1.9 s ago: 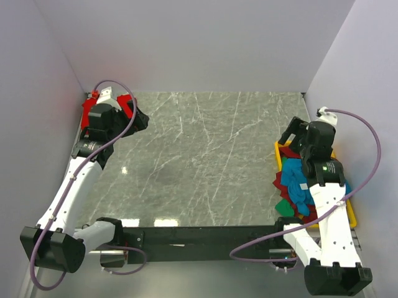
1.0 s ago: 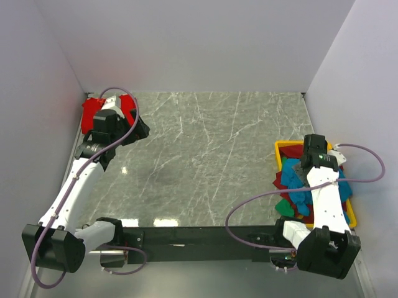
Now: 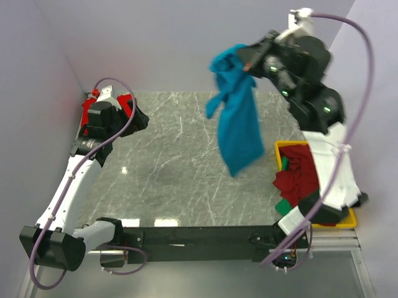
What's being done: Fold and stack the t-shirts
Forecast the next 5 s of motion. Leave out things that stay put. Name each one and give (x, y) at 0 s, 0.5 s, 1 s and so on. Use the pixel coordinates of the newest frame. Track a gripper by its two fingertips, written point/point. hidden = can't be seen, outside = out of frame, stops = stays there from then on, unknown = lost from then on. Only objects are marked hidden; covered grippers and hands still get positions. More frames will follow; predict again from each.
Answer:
blue t-shirt: (238, 112) (200, 132) (200, 137) (200, 138) (200, 138) (206, 138) (214, 144) (216, 146) (216, 141) (216, 133) (207, 146)
robot's left gripper: (128, 124)/(147, 117) (125, 125)/(145, 117) (140, 146)/(157, 138) (147, 144)/(163, 137) (151, 142)/(166, 135) (156, 135)/(170, 129) (163, 130)/(176, 124) (170, 147)/(181, 143) (178, 136)/(178, 136) (155, 101)/(155, 101) (133, 159)/(148, 152)
robot's right gripper: (238, 50)/(238, 50) (241, 97)/(250, 103) (204, 136)/(213, 137) (190, 143)/(198, 143) (198, 149)/(200, 149) (216, 147)/(216, 147) (239, 176)/(239, 176) (242, 180)/(242, 180) (247, 165)/(247, 165) (264, 126)/(264, 126) (250, 183)/(257, 184)

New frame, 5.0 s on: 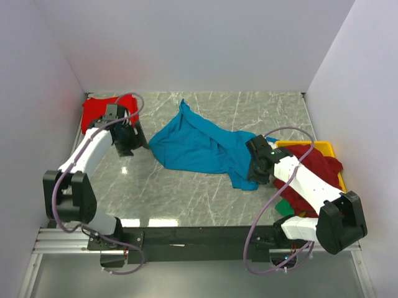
robot's left gripper: (134, 154)/(149, 148) (164, 139)/(172, 138) (160, 145)/(167, 145) (161, 147)/(167, 146) (163, 146)/(164, 146) (159, 143)/(159, 143) (144, 141)/(144, 141) (145, 141)/(145, 141) (139, 143)/(139, 143) (132, 143)/(132, 143) (133, 144)/(133, 144)
robot's right gripper: (249, 181)/(256, 183) (244, 171)/(251, 173) (242, 172)/(249, 175) (242, 172)/(248, 175) (242, 172)/(249, 175) (243, 175)/(249, 178) (241, 177)/(248, 180) (225, 169)/(232, 169) (227, 166)/(227, 166) (255, 148)/(255, 148) (232, 159)/(239, 159)

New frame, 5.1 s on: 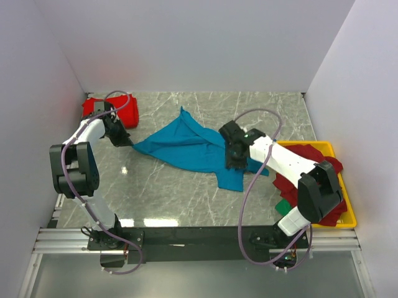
blue t-shirt: (203, 150) (203, 148) (203, 148) (203, 148) (203, 148) (203, 148) (204, 148) (214, 135) (201, 102) (192, 102) (195, 127)
robot's left gripper: (133, 144)/(133, 144) (133, 145)/(133, 145) (133, 145)/(133, 145) (133, 145)/(133, 145) (133, 145)/(133, 145) (133, 145)/(133, 145) (134, 139)/(134, 139) (132, 101)/(132, 101) (113, 42)/(113, 42) (81, 30)/(81, 30) (108, 46)/(108, 46)
robot's right gripper: (229, 169)/(235, 169) (225, 190)/(232, 190) (226, 189)/(231, 189) (230, 188)/(230, 188) (233, 187)/(233, 187) (233, 189)/(234, 189) (247, 172)/(247, 172) (259, 128)/(259, 128) (278, 64)/(278, 64) (324, 48)/(324, 48) (291, 38)/(291, 38)

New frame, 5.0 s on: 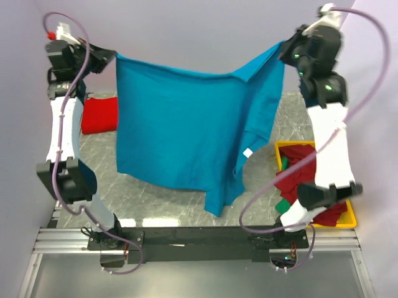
blue t-shirt: (195, 129) (204, 100) (203, 103) (201, 127) (203, 144) (208, 151) (208, 151) (207, 150) (204, 147) stops
robot's left gripper: (114, 51)/(114, 51) (106, 57)/(106, 57) (74, 52)/(74, 52) (65, 50)/(65, 50) (126, 96)/(131, 93) (130, 104)/(143, 95) (152, 132)/(165, 124) (148, 136)/(160, 127) (147, 126)/(159, 118) (142, 113)/(156, 106) (121, 159)/(133, 152)
robot's right gripper: (283, 43)/(283, 43) (278, 50)/(278, 50) (306, 51)/(306, 51) (321, 39)/(321, 39) (257, 59)/(257, 59) (241, 108)/(256, 115) (236, 127)/(252, 133) (235, 137)/(250, 144) (231, 134)/(245, 141) (228, 128)/(242, 135) (226, 119)/(241, 126)

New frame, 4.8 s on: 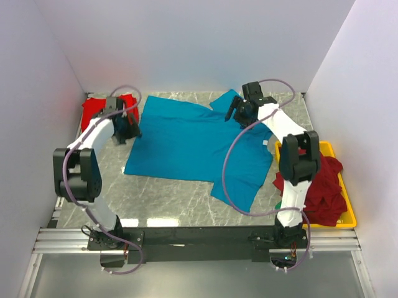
robot's left gripper: (126, 144)/(140, 138) (120, 172)/(129, 166) (122, 172)/(128, 167) (124, 173)/(128, 170) (128, 171)/(128, 171) (129, 171)/(129, 171) (130, 171)/(130, 171) (129, 171)/(129, 171) (127, 174)/(127, 174) (125, 174)/(125, 174) (120, 176)/(120, 176)
robot's right gripper: (225, 120)/(240, 127) (230, 132)/(246, 139) (233, 138)/(249, 145) (234, 144)/(251, 150) (230, 179)/(247, 183) (235, 204)/(249, 209) (239, 210)/(250, 215) (243, 211)/(247, 213) (246, 215)/(246, 215) (245, 221)/(245, 221) (245, 220)/(245, 220)

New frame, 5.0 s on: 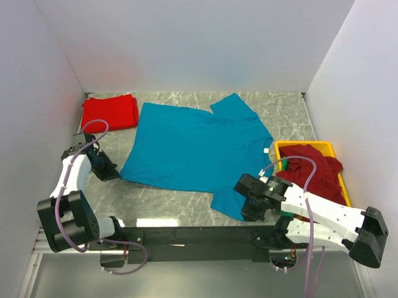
blue t-shirt: (202, 153) (203, 151) (203, 147) (203, 140) (203, 136) stops
robot's left gripper: (120, 176)/(120, 176) (121, 170)/(121, 170) (123, 157)/(123, 157) (126, 147)/(126, 147) (129, 140)/(129, 140) (131, 135)/(131, 135) (135, 133)/(135, 133) (129, 142)/(139, 134) (125, 154)/(135, 146) (130, 156)/(136, 152) (132, 154)/(132, 154)
robot's right gripper: (245, 219)/(245, 219) (249, 200)/(249, 200) (248, 171)/(248, 171) (251, 150)/(251, 150) (252, 133)/(252, 133) (253, 129)/(253, 129) (256, 128)/(256, 128) (250, 125)/(261, 128) (253, 157)/(263, 161) (255, 166)/(265, 170) (257, 164)/(267, 167)

